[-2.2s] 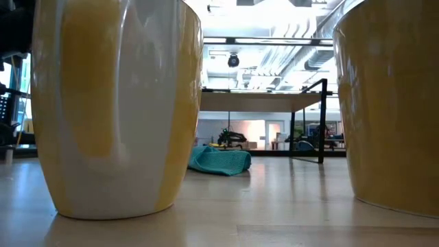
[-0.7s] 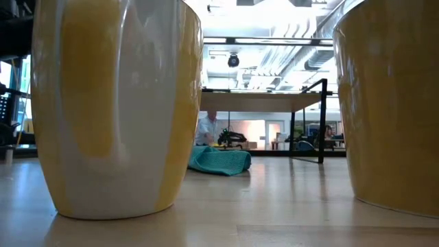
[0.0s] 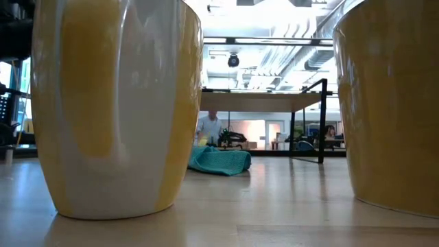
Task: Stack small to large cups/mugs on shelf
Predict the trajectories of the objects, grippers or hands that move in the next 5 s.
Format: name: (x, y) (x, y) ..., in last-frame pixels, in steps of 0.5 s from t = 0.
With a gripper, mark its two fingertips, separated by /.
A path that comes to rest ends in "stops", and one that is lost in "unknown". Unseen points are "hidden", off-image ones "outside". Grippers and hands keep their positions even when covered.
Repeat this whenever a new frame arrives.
black robot gripper: outside outside outside outside outside outside (176, 50)/(189, 56) (171, 69)/(183, 76) (175, 84)/(188, 91) (174, 91)/(186, 97) (173, 92)/(185, 99)

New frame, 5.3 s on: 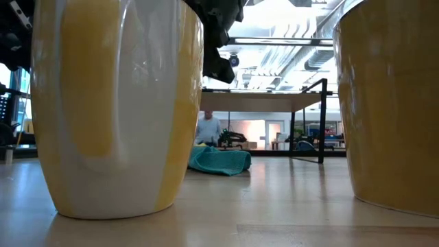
clear glass cup: hidden hidden hidden hidden hidden hidden hidden (195, 73) (202, 63) (225, 43) (232, 43)
black robot gripper: (173, 93)/(185, 100) (171, 102)/(184, 108) (170, 107)/(181, 113) (171, 111)/(178, 115) (174, 109)/(178, 111) (180, 89)/(184, 91) (195, 63)/(199, 64) (211, 55)/(216, 57) (219, 45)/(224, 47) (242, 27)/(246, 29) (246, 29)/(250, 32)

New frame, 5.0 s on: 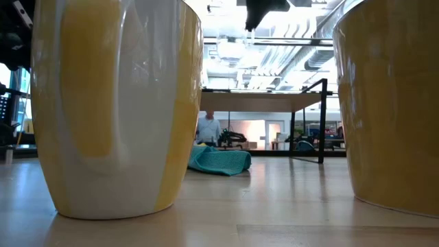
clear glass cup: (232, 43) (240, 56) (243, 61) (250, 57) (253, 45) (254, 42) (259, 26) (263, 10) (273, 15) (283, 37) (280, 55)
black robot gripper: (246, 29)/(250, 32) (251, 43)/(255, 45) (254, 49)/(258, 50) (261, 45)/(265, 46) (266, 30)/(270, 32) (266, 30)/(270, 32) outside outside (296, 4)/(300, 6) (301, 30)/(305, 32) (296, 48)/(300, 51)

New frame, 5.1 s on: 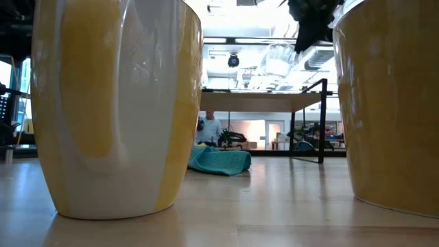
clear glass cup: (279, 58) (278, 67) (277, 70) stops
black robot gripper: (295, 51)/(298, 54) (293, 61)/(297, 63) (293, 65)/(297, 67) (293, 65)/(297, 67) (292, 65)/(296, 67) (292, 66)/(296, 68) (291, 66)/(295, 68) (288, 65)/(293, 67) (285, 63)/(292, 67) (283, 49)/(290, 56) (289, 3)/(296, 14)

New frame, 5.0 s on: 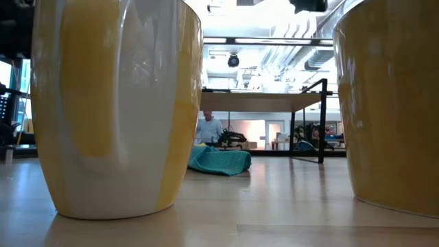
yellow and white striped mug: (116, 103) (116, 103) (116, 103) (116, 103) (116, 103) (116, 103) (116, 103) (121, 102) (126, 102) (122, 102) (119, 102)

